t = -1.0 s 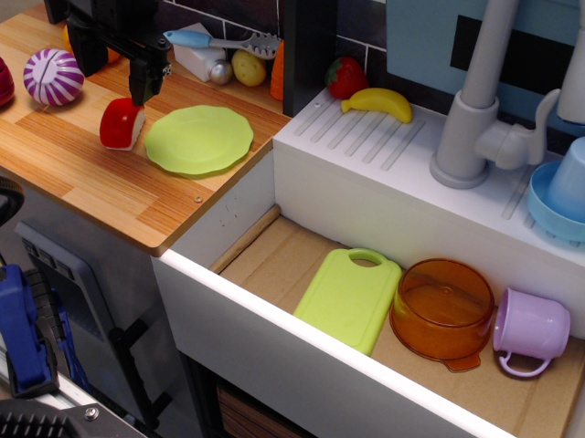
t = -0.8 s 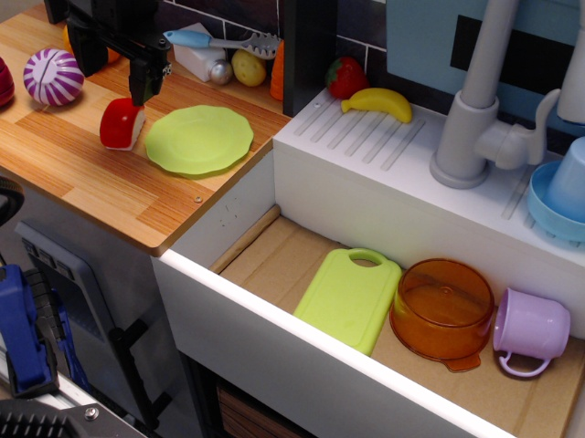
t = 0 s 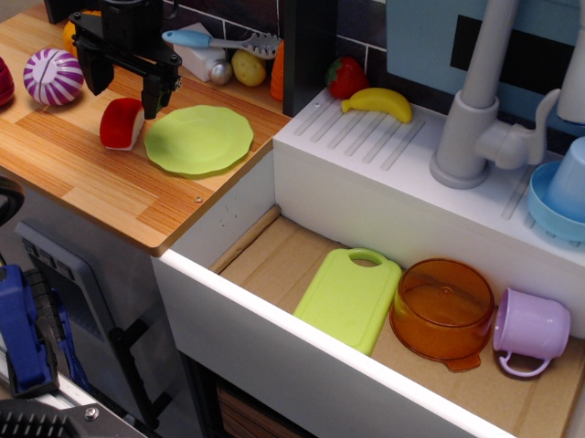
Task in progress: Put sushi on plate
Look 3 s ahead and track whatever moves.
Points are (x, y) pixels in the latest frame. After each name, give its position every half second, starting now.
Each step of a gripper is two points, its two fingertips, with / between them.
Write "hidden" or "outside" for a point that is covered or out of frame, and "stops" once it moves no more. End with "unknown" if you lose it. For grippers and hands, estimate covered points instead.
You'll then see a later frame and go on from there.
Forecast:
red and white sushi: (122, 124) (118, 124) (112, 123) (114, 116) (142, 92) (184, 106) (197, 118)
black robot gripper: (99, 92)/(152, 117) (97, 109)/(143, 130) (97, 120)/(133, 137) (101, 112)/(136, 131) (128, 89)/(165, 110) (169, 101)/(207, 122) (171, 106)/(221, 126)

